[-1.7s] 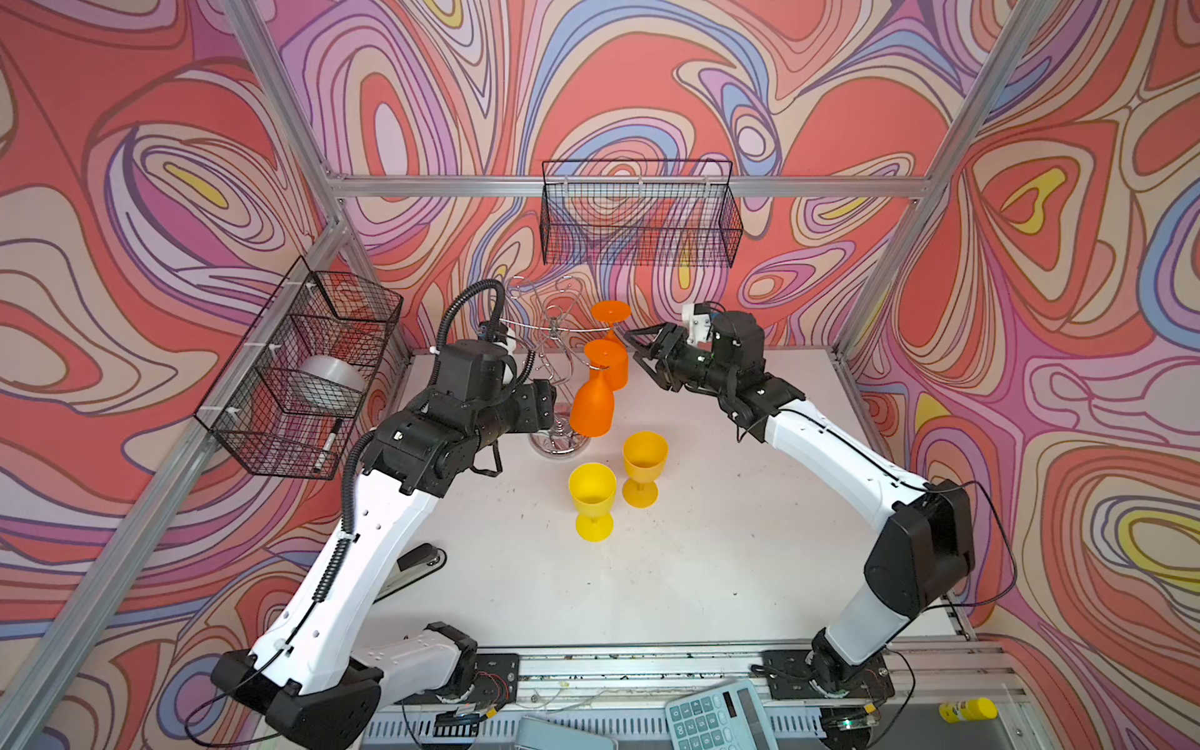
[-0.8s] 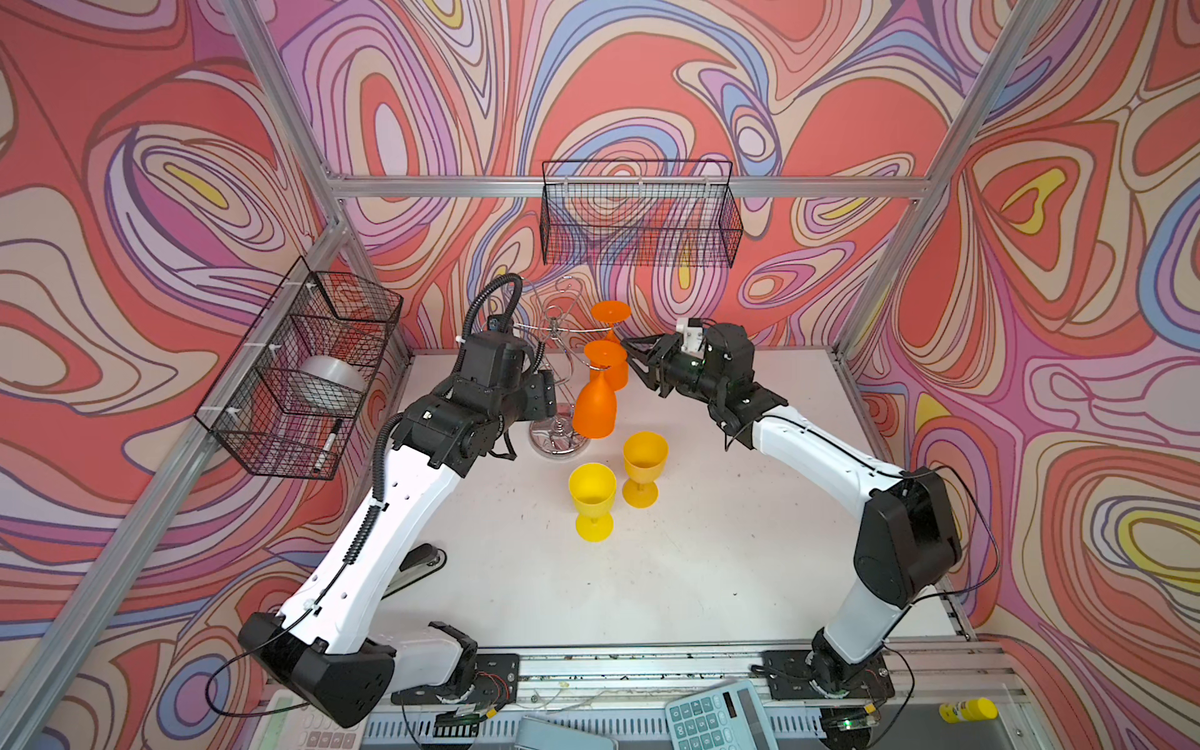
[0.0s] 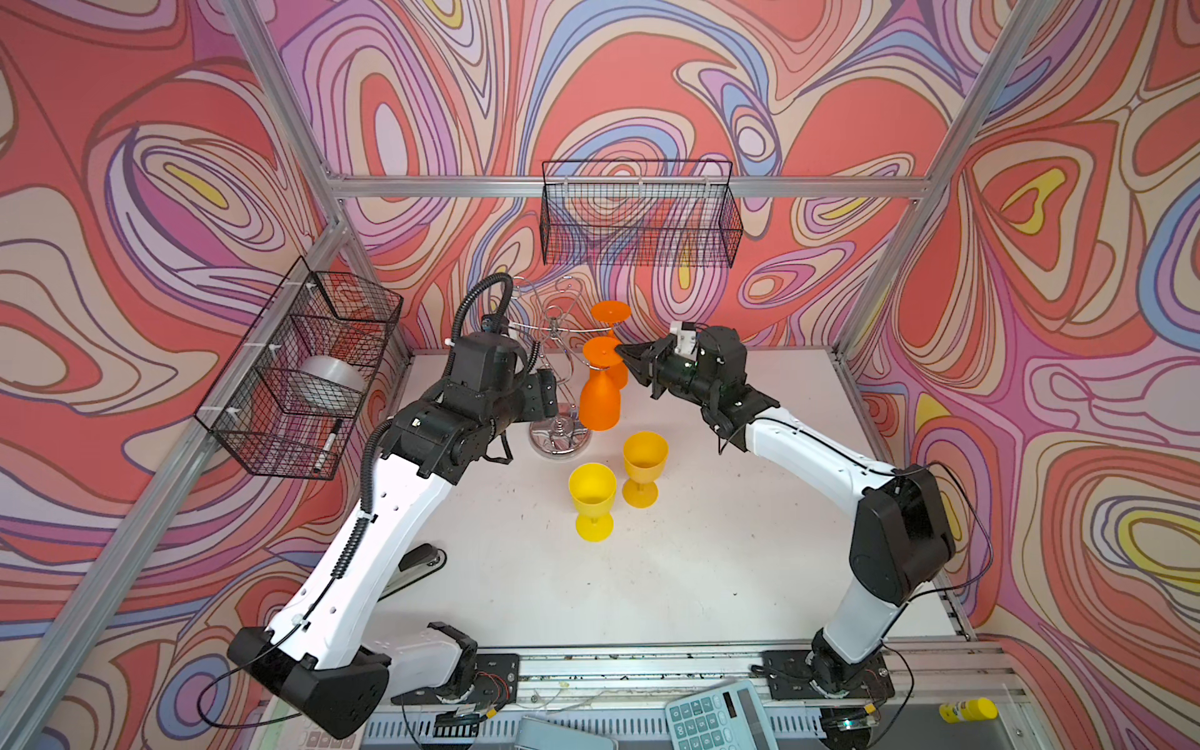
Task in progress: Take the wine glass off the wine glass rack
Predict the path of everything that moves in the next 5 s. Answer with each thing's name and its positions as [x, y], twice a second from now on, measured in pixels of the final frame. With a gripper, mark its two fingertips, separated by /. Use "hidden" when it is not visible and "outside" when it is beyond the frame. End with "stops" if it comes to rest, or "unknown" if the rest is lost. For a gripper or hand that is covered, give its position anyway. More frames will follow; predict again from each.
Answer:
orange wine glass: [600, 388] [599, 389] [597, 391] [591, 395] [582, 392] [576, 385] [590, 378] [606, 371] [629, 368] [653, 361] [684, 359]
robot's left gripper: [506, 385]/[553, 381] [506, 385]/[553, 380] [507, 386]/[554, 380] [508, 386]/[555, 381] [509, 387]/[556, 381] [508, 387]/[555, 381] [509, 388]/[556, 382] [511, 389]/[558, 383] [512, 390]/[559, 383] [513, 390]/[560, 383] [556, 410]/[600, 404]
robot's right gripper: [617, 347]/[617, 348] [617, 344]/[617, 344] [618, 350]/[618, 350] [610, 355]/[610, 355] [598, 348]/[598, 348] [589, 345]/[589, 345] [599, 341]/[599, 341] [626, 332]/[626, 332] [649, 335]/[649, 335] [669, 328]/[669, 328] [715, 320]/[715, 320]

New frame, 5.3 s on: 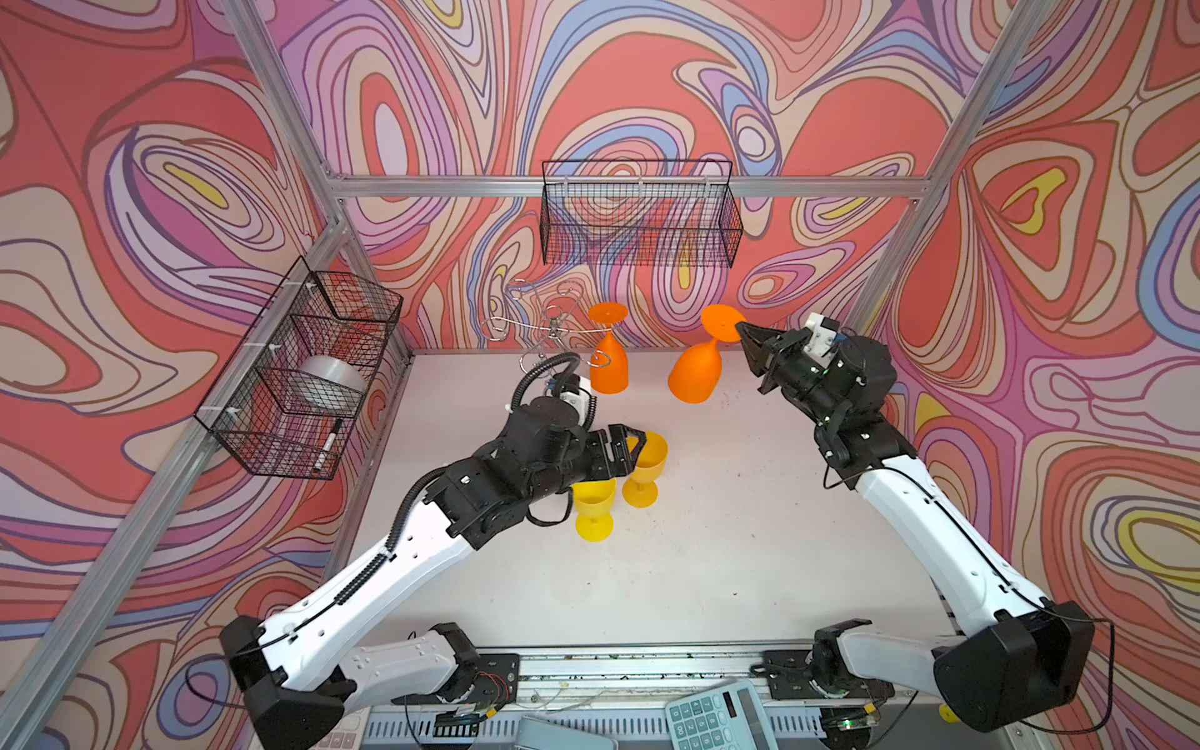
orange wine glass: [703, 360] [731, 358] [750, 347] [754, 348] [758, 348] [761, 349] [766, 347] [771, 344] [777, 342] [781, 346] [784, 350]
robot's left gripper: [602, 442]/[643, 437] [674, 430]/[710, 422] [705, 405]/[734, 396] [709, 385]/[729, 375] [725, 378]/[738, 370] [729, 373]/[735, 368] [731, 368]/[735, 365] [734, 363]/[737, 361] [741, 362]/[746, 358] [745, 367]/[749, 365] [748, 367]/[753, 366]
robot's right gripper: [739, 325]/[739, 325] [782, 325]/[782, 325] [807, 319]/[807, 319] [813, 324]/[813, 324] [817, 326]/[817, 326] [820, 324]/[820, 324] [825, 329]/[825, 329] [831, 330]/[831, 330] [837, 329]/[837, 329] [843, 335]/[843, 335] [849, 339]/[849, 339]

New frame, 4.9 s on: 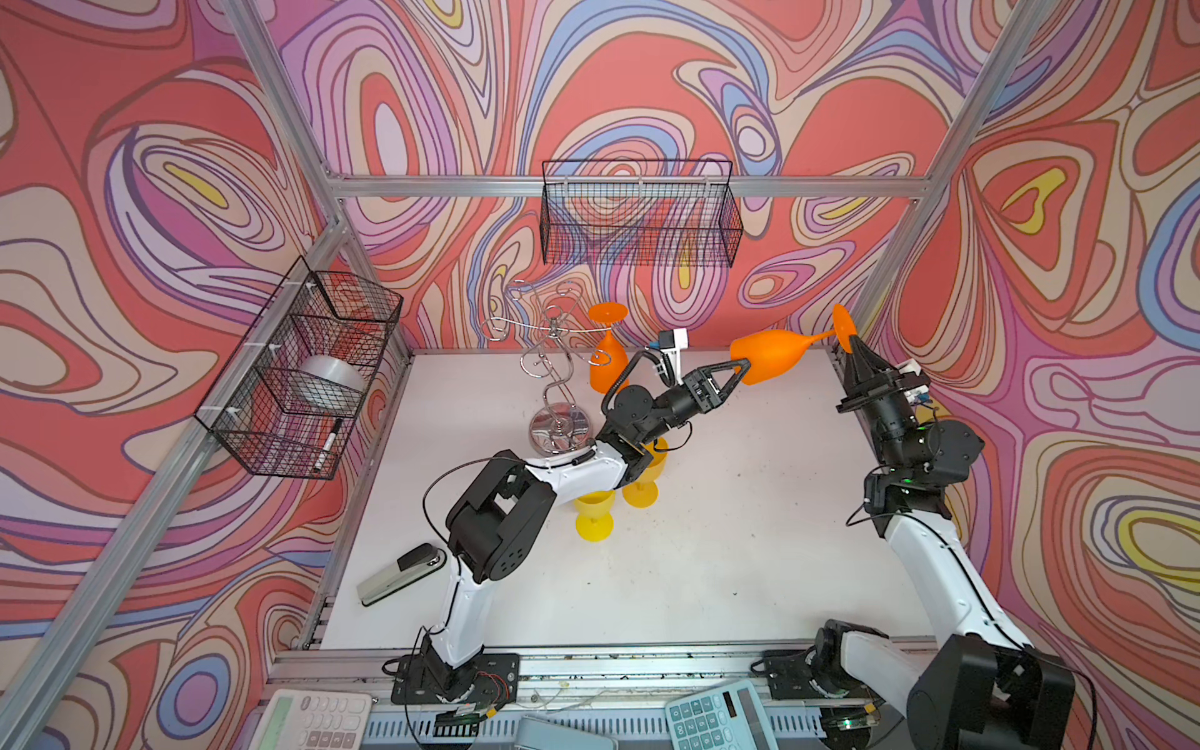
orange wine glass: [784, 349] [785, 353] [790, 347] [780, 354] [752, 371] [759, 379] [699, 477] [654, 527] [640, 542] stops
robot's left gripper: [746, 367]/[751, 365] [753, 372]/[756, 371] [765, 359]/[765, 359] [757, 362]/[757, 362] [741, 371]/[742, 371] [757, 377]/[757, 377] [732, 458]/[733, 458] [674, 526]/[674, 526] [663, 550]/[664, 550] [662, 562]/[663, 562] [652, 540]/[685, 573]
robot's right gripper: [849, 338]/[849, 338] [850, 340]/[850, 340] [858, 335]/[833, 351] [828, 367]/[803, 388] [849, 392]/[833, 418] [881, 379]/[898, 409] [879, 390]/[910, 422] [877, 390]/[906, 422] [875, 386]/[903, 418] stops

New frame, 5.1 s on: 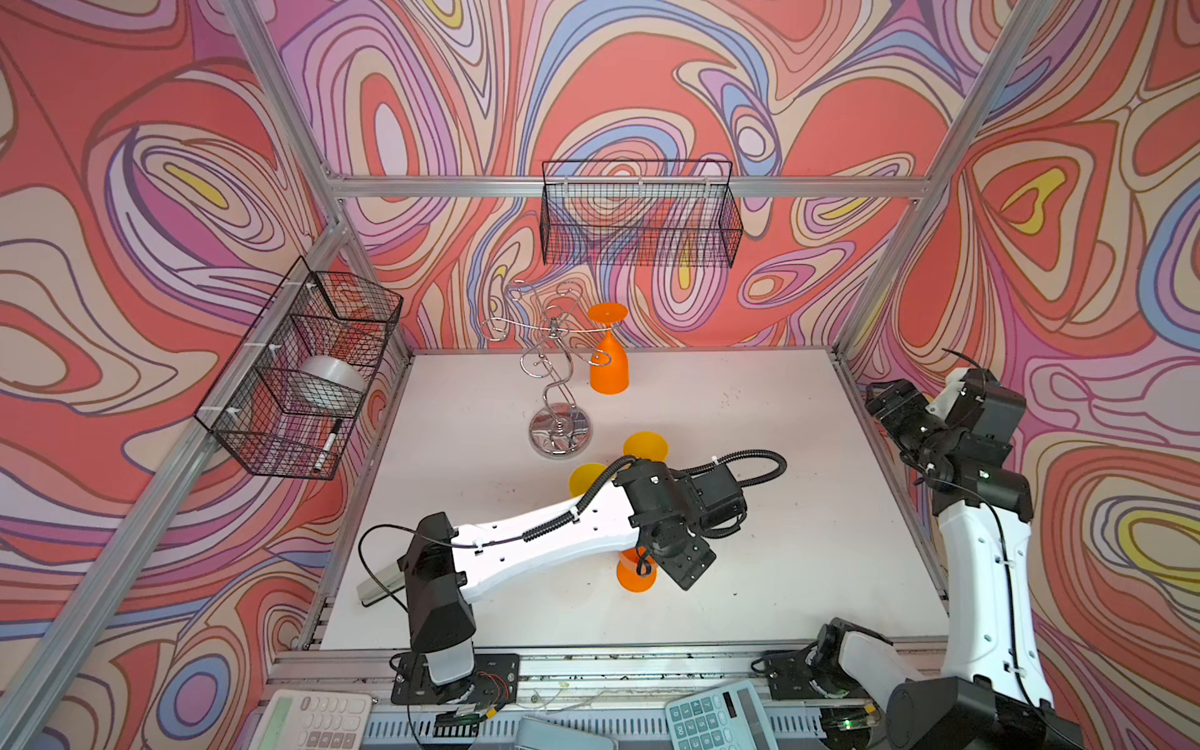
robot's left gripper: [654, 532]/[691, 569] [640, 460]/[691, 493] [557, 412]/[613, 421] [531, 408]/[590, 417] [513, 399]/[546, 395] [521, 393]/[536, 383] [528, 375]/[536, 364] [531, 367]/[531, 366] [524, 367]/[524, 366] [514, 364]/[516, 362] [507, 362]/[510, 358]
robot's right gripper: [870, 386]/[896, 418] [851, 368]/[881, 400] [703, 349]/[721, 369] [648, 316]/[650, 334] [628, 305]/[631, 323] [639, 302]/[643, 319] [643, 304]/[647, 320] [645, 304]/[649, 320] [644, 307]/[649, 322] stops

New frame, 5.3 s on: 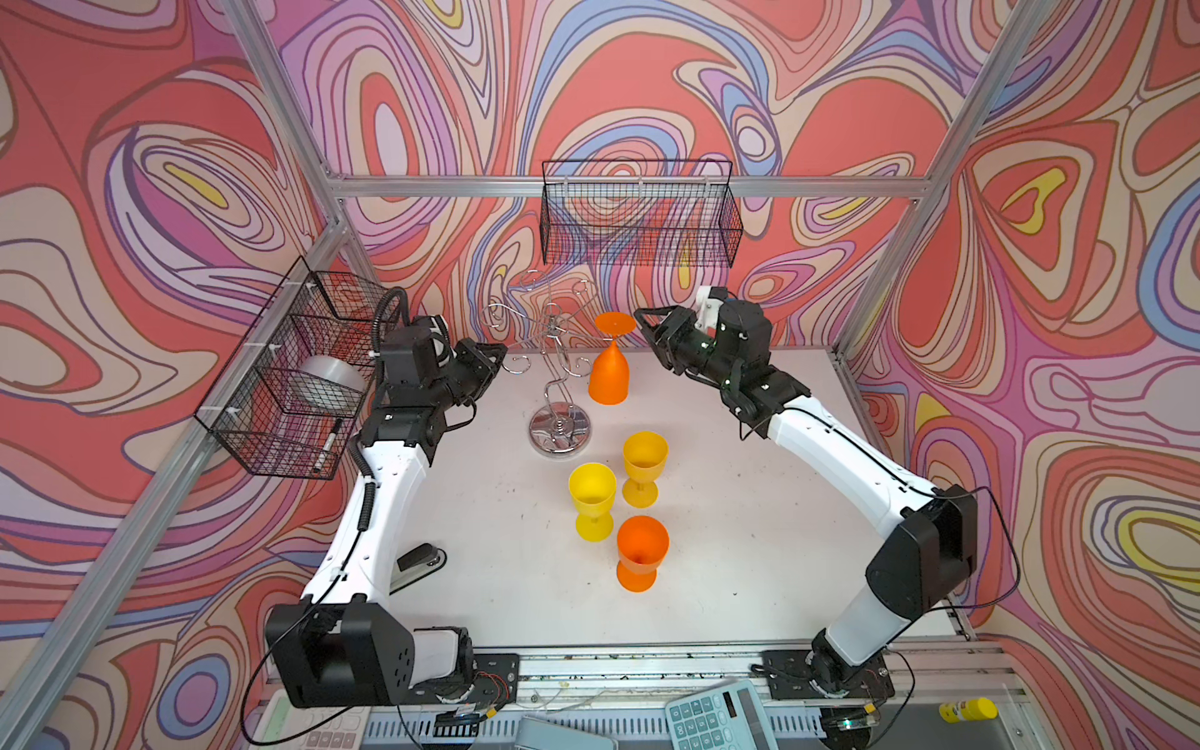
robot's left gripper: [501, 352]/[504, 348] [493, 349]/[503, 335] [475, 357]/[496, 338] [475, 383]/[498, 364] [475, 384]/[498, 365] stops

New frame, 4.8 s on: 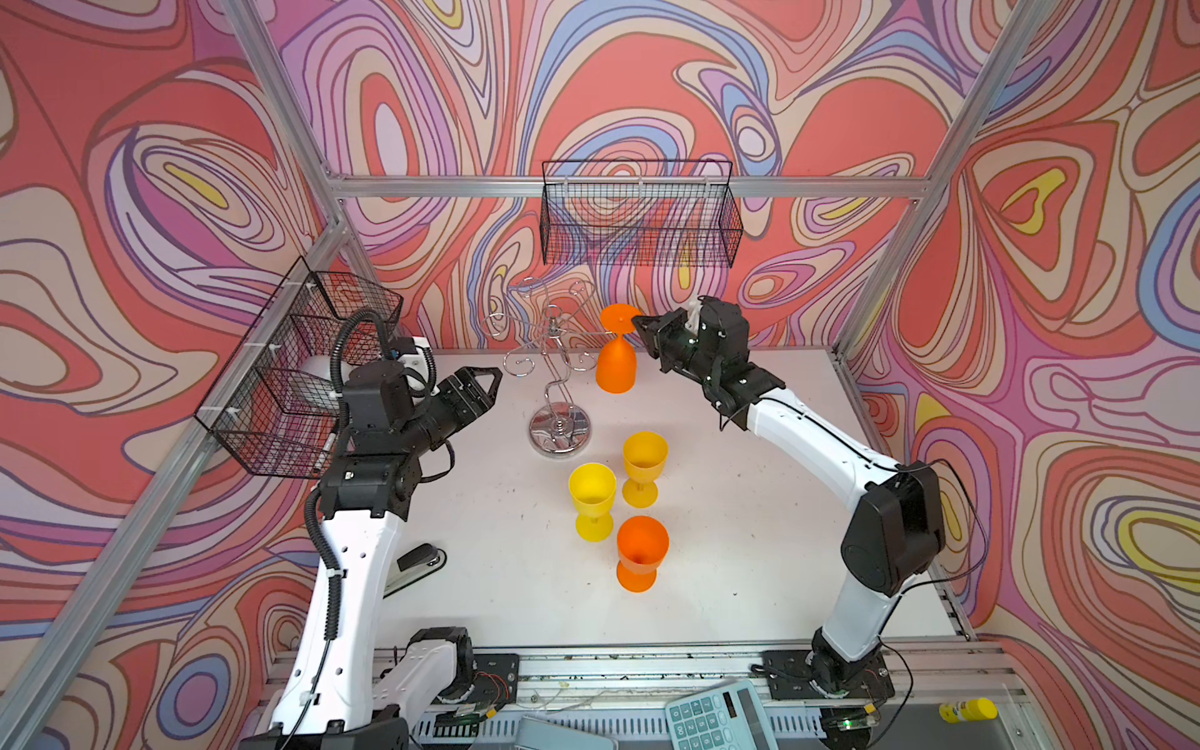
robot's right gripper: [635, 318]/[635, 318] [635, 319]/[635, 319] [621, 328]/[621, 328] [612, 325]/[612, 325] [615, 320]/[615, 320] [637, 313]/[637, 313] [654, 305]/[654, 305] [648, 308]/[648, 308] [640, 317]/[640, 317] [626, 324]/[626, 324] [613, 327]/[613, 327]

